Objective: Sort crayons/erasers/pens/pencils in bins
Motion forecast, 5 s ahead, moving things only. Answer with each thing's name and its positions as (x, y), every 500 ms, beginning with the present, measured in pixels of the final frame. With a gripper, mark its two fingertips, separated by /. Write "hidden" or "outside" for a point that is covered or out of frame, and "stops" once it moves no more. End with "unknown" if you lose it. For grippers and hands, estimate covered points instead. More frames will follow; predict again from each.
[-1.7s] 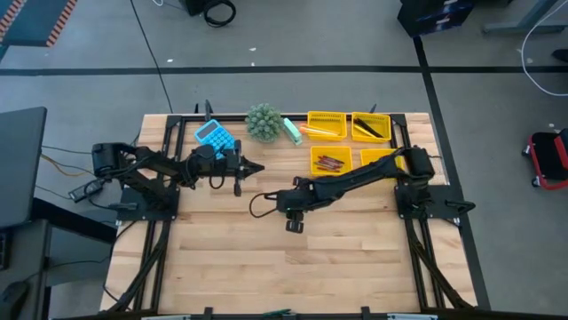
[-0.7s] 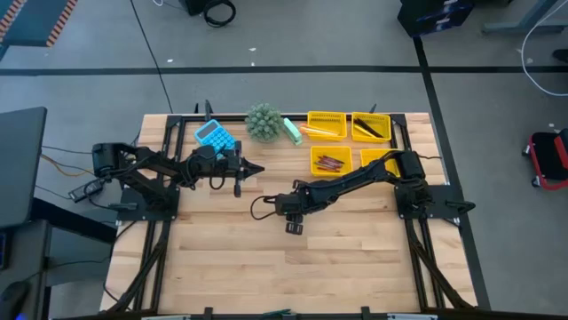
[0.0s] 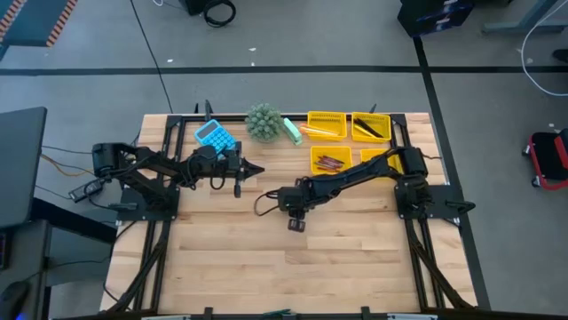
robot's left gripper: (265, 170)/(265, 171) (265, 171)/(265, 171) (265, 171)/(265, 171) (265, 170)/(265, 171) (265, 170)/(265, 171) (265, 170)/(265, 171) (264, 171)/(264, 171) (264, 171)/(264, 171) (264, 171)/(264, 172) (263, 170)/(263, 171) (271, 184)/(270, 184)
robot's right gripper: (291, 212)/(292, 207) (323, 183)/(326, 178) (364, 173)/(369, 170) (377, 166)/(382, 165) (379, 166)/(384, 165) (376, 167)/(382, 167) (375, 172)/(380, 171) (373, 170)/(380, 169) (365, 164)/(374, 161) (335, 184)/(342, 178) (319, 214)/(323, 204)

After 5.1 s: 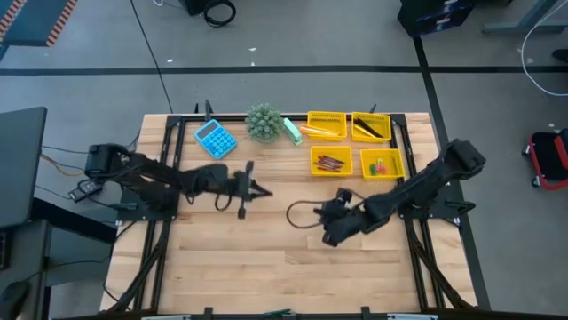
robot's left gripper: (273, 193)/(273, 194) (267, 243)/(267, 244) (269, 290)/(269, 291) (270, 303)/(270, 304) (263, 312)/(261, 318) (264, 303)/(263, 311) (262, 310)/(261, 318) (267, 315)/outside (267, 314)/outside (267, 315)/outside (274, 293)/(272, 299)
robot's right gripper: (319, 219)/(322, 209) (321, 222)/(325, 211) (326, 235)/(331, 225) (326, 236)/(330, 226) (328, 241)/(332, 231) stops

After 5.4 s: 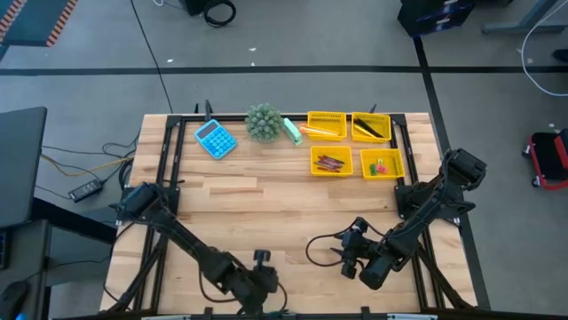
dark green crayon: (275, 312) (275, 312) (275, 312) (275, 312) (276, 310) (280, 292) (293, 254) (304, 220) (305, 217) stops
robot's left gripper: (275, 284)/(274, 290) (268, 303)/(267, 309) (268, 310)/(267, 316) (270, 312)/(268, 318) (271, 306)/(270, 310) (273, 287)/(272, 289) (287, 249)/(287, 251) (296, 215)/(296, 217) (299, 210)/(299, 212) (303, 209)/(304, 215) (305, 206)/(305, 214)
robot's right gripper: (331, 248)/(335, 237) (332, 249)/(335, 238) (332, 249)/(335, 238) (332, 249)/(335, 238) (332, 249)/(335, 238) (332, 249)/(335, 238) (335, 254)/(337, 242) (335, 251)/(337, 240) (337, 238)/(340, 227) (335, 230)/(338, 220) (335, 223)/(338, 212)

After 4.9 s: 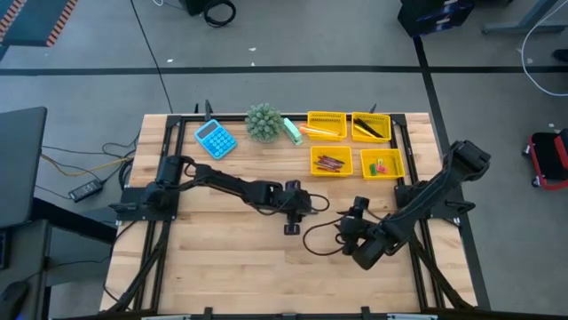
robot's left gripper: (306, 206)/(306, 215) (305, 205)/(304, 210) (288, 203)/(288, 203) (270, 184)/(270, 185) (270, 183)/(270, 184) (269, 177)/(270, 178) (270, 178)/(270, 178) (270, 178)/(270, 179) (270, 180)/(270, 180) (269, 182)/(270, 184) (270, 185)/(270, 186)
robot's right gripper: (335, 224)/(338, 213) (337, 224)/(340, 213) (338, 218)/(341, 207) (314, 212)/(315, 201) (313, 215)/(313, 205) (313, 215)/(313, 207) (314, 216)/(314, 208) (315, 215)/(315, 211) (314, 213)/(314, 211) (328, 198)/(329, 196) (356, 175)/(357, 173)

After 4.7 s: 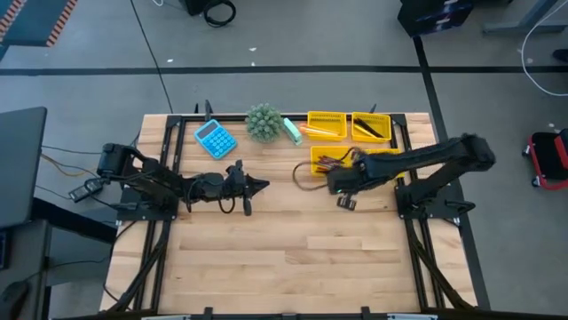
robot's right gripper: (343, 185)/(344, 182) (355, 174)/(356, 172) (338, 163)/(339, 161) (335, 163)/(336, 161) (335, 164)/(335, 162) (336, 164)/(338, 160) (352, 138)/(355, 135) (370, 126)/(374, 124) (366, 128)/(370, 126) (354, 125)/(358, 122) (346, 173)/(349, 170)

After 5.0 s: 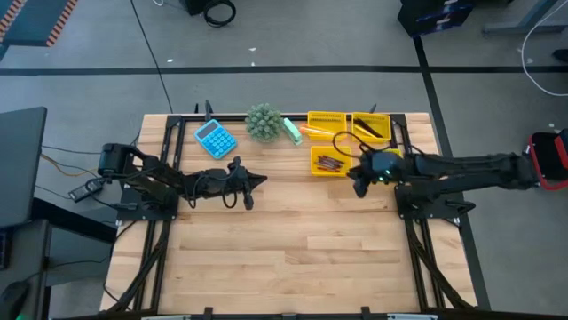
robot's left gripper: (267, 178)/(267, 178) (272, 173)/(272, 174) (276, 175)/(276, 175) (253, 174)/(253, 175) (240, 177)/(240, 177) (233, 178)/(233, 179) (227, 177)/(227, 178) (224, 175)/(225, 175) (224, 179)/(224, 179) stops
robot's right gripper: (346, 173)/(349, 170) (353, 173)/(355, 168) (351, 173)/(353, 169) (347, 175)/(349, 171) (345, 178)/(347, 174) (352, 173)/(353, 169) (352, 176)/(353, 173) (352, 188)/(352, 188) stops

